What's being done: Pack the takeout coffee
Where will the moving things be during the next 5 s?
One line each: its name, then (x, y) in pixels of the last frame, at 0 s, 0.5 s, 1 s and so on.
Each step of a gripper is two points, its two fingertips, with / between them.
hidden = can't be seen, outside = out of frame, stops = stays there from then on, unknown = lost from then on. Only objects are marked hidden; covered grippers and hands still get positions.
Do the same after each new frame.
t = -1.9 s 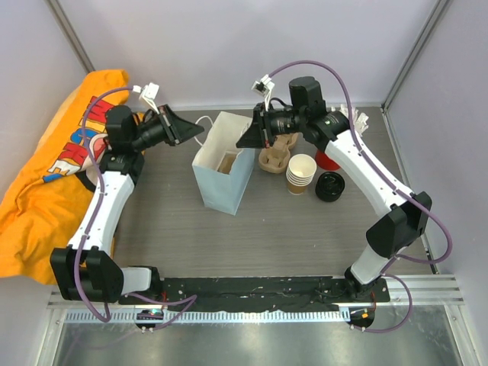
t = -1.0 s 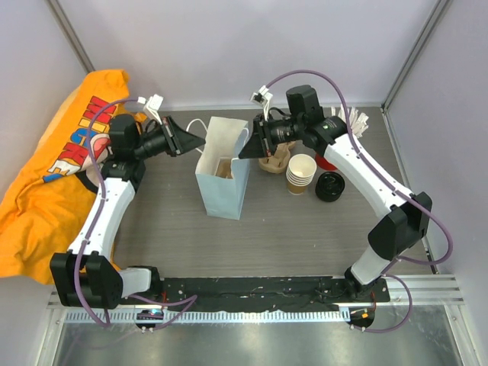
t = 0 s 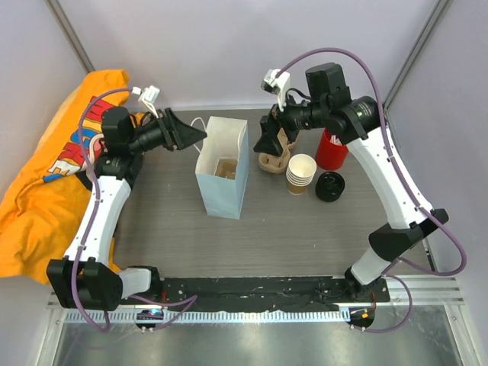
light blue paper bag: (223, 168) (223, 168) (222, 167) (199, 152) (175, 142) stops
robot's left gripper: (198, 132)/(206, 133) (192, 131)/(203, 134) (195, 123)/(197, 123) (184, 106)/(185, 107) (169, 97)/(172, 97) (147, 81)/(151, 81) (135, 78)/(138, 78) (130, 80)/(147, 79) (129, 81)/(142, 79) (137, 84)/(146, 84) (144, 86)/(144, 86)
robot's right gripper: (254, 149)/(267, 125) (268, 157)/(282, 131) (284, 159)/(300, 133) (285, 156)/(301, 131) stops

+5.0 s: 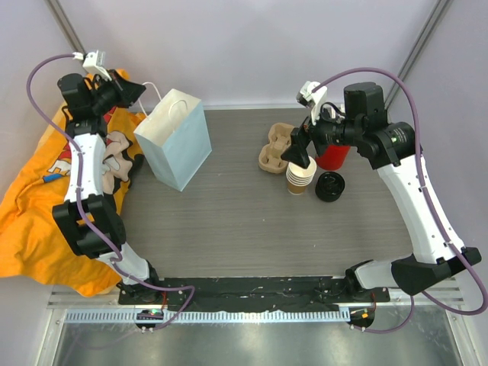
light blue paper bag: (174, 140) (169, 136) (158, 132) stops
robot's left gripper: (144, 86)/(144, 86) (129, 86)/(129, 86) (117, 84)/(123, 82) (105, 76)/(132, 71) (177, 86)/(203, 102) (233, 128)/(252, 147) (281, 141)/(298, 160) (284, 153)/(296, 166) (286, 157)/(294, 166) (292, 159)/(295, 162) (294, 160)/(295, 161)
robot's right gripper: (282, 155)/(298, 132) (282, 155)/(298, 132) (282, 155)/(297, 132) (281, 151)/(298, 130) (293, 141)/(315, 123) (322, 153)/(348, 137) (352, 174)/(383, 164) (357, 173)/(390, 166) (354, 174)/(385, 167) stops

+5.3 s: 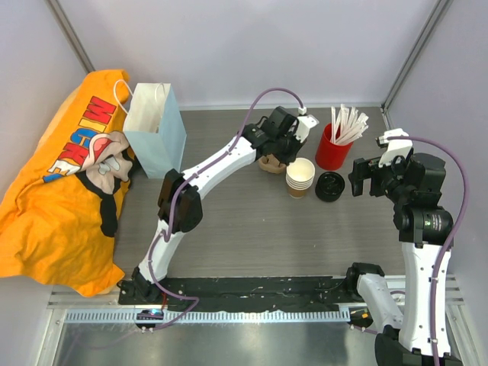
brown paper cup: (300, 173) (300, 170) (298, 167) (300, 156) (298, 140) (270, 120) (220, 172) (221, 189) (225, 200) (231, 202) (238, 205)
stack of paper cups: (300, 179) (298, 174) (297, 172) (299, 171) (302, 169) (303, 169) (303, 169) (303, 164) (304, 158) stops
robot's left gripper: (295, 160)/(295, 160) (295, 156)/(296, 157) (292, 154)/(293, 154) (293, 149)/(293, 149) (289, 128)/(289, 129) (259, 102)/(260, 102) (211, 159)/(211, 159) (213, 175)/(213, 175) (218, 185)/(219, 185) (228, 187)/(229, 187) (234, 189)/(237, 191)
robot's right gripper: (351, 175)/(382, 167) (341, 176)/(368, 168) (324, 177)/(344, 171) (321, 176)/(339, 170) (320, 176)/(337, 170) (304, 189)/(318, 177) (286, 204)/(297, 191) (283, 198)/(297, 184) (283, 191)/(299, 178) (282, 184)/(295, 170) (314, 188)/(328, 172)

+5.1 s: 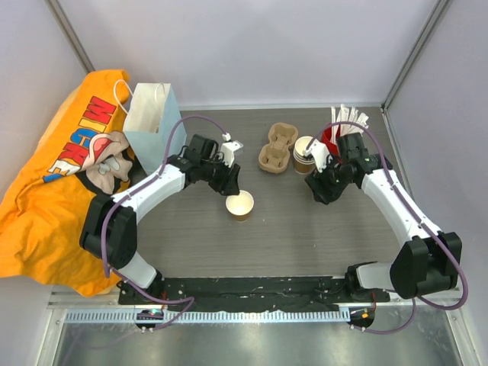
black cup lid: (330, 185) (330, 185) (330, 185) (330, 185) (330, 185) (330, 185) (330, 185) (330, 185) (331, 185) (330, 179) (311, 174)
robot's left gripper: (232, 187)/(239, 192) (226, 170)/(240, 183) (218, 163)/(234, 175) (217, 162)/(233, 174) (217, 163)/(233, 175) (218, 163)/(233, 175) (218, 163)/(233, 175) (218, 164)/(233, 176) (218, 164)/(233, 176) (218, 163)/(234, 176) (219, 146)/(232, 169)
robot's right gripper: (316, 199)/(329, 183) (319, 204)/(330, 191) (318, 200)/(327, 190) (319, 198)/(325, 191) (320, 197)/(324, 193) (321, 194)/(326, 189) (320, 196)/(326, 189) (321, 197)/(325, 192) (323, 196)/(324, 194) (324, 190)/(325, 189) (310, 174)/(311, 173)

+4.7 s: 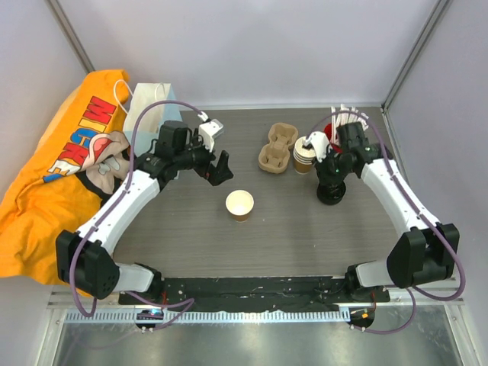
black cup lid: (330, 175) (300, 174) (283, 176) (280, 176) (283, 191) (285, 191) (285, 191) (285, 191) (285, 192) (286, 194) (279, 172)
robot's left gripper: (215, 158)/(233, 174) (224, 145)/(232, 173) (232, 152)/(232, 183) (245, 159)/(236, 190) (282, 158)/(272, 189) (283, 168)/(271, 197) (286, 182)/(276, 201) (285, 188)/(279, 200) (283, 192)/(279, 198) (282, 194)/(279, 200) (278, 171)/(276, 178)
robot's right gripper: (321, 182)/(323, 181) (299, 175)/(299, 174) (279, 188)/(279, 187) (278, 186)/(278, 185) (286, 205)/(285, 203) (288, 205)/(288, 203) (288, 205)/(288, 203) (288, 205)/(288, 203) (288, 205)/(288, 203) (289, 205)/(287, 192) (304, 186)/(310, 166)

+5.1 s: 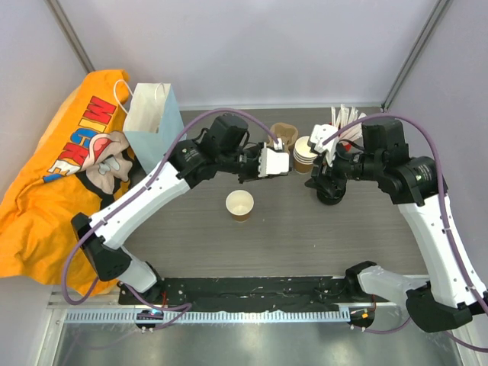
black cup lid: (278, 166) (258, 187) (257, 170) (260, 175) (261, 174) (260, 173) (260, 173) (261, 171) (263, 169) (258, 175) (247, 189)
robot's left gripper: (272, 169)/(272, 177) (254, 184)/(256, 189) (254, 163)/(257, 162) (258, 169)/(260, 167) (259, 168)/(261, 166) (259, 168)/(261, 165) (259, 167)/(261, 165) (258, 166)/(261, 162) (240, 133)/(250, 133) (216, 157)/(230, 168) (195, 169)/(212, 176)
robot's right gripper: (306, 182)/(313, 162) (303, 180)/(313, 156) (271, 191)/(272, 170) (265, 188)/(265, 171) (265, 189)/(264, 177) (263, 183)/(263, 175) (264, 182)/(264, 179) (263, 182)/(263, 180) (266, 173)/(266, 171) (260, 181)/(260, 180) (246, 199)/(246, 198)

